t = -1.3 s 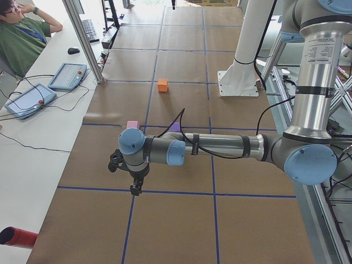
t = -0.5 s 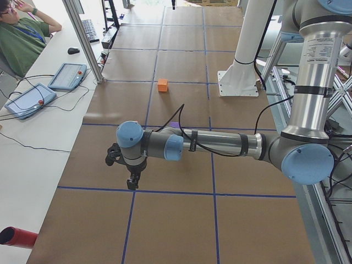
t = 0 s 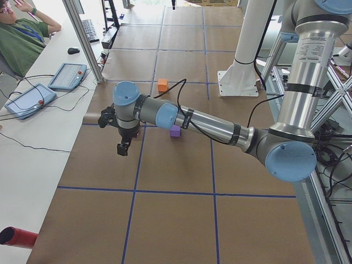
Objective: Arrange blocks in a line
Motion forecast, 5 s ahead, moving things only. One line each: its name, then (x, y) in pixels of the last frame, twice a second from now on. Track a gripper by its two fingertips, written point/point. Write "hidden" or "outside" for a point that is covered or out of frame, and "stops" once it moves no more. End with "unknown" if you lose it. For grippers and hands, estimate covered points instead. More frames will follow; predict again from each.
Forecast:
left black gripper: (122, 156)/(124, 152) (134, 130)/(136, 127) (147, 105)/(148, 102) (156, 87)/(157, 84) (159, 85)/(159, 82) (161, 83)/(162, 80) (163, 83)/(163, 80) (163, 85)/(163, 81) (164, 86)/(164, 83) stops

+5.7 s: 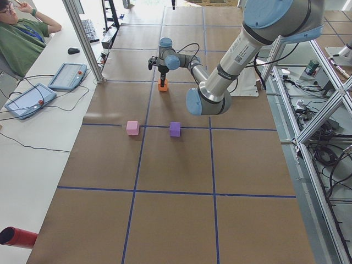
orange block: (163, 85) (160, 90) (158, 95) (156, 100) (154, 110) (153, 120) (154, 126) stops
left black gripper: (162, 87)/(163, 84) (160, 93)/(160, 89) (157, 98)/(158, 94) (155, 103)/(156, 99) (154, 113)/(154, 108) (152, 123)/(153, 118) (153, 129)/(154, 124) (154, 130)/(155, 125) (153, 132)/(154, 126) (143, 136)/(144, 132) (134, 141)/(135, 137)

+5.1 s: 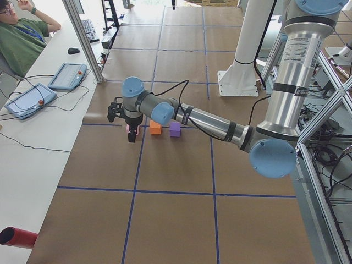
left black gripper: (131, 142)/(133, 139) (134, 162)/(135, 158) (136, 182)/(138, 178) (138, 202)/(141, 197) stops

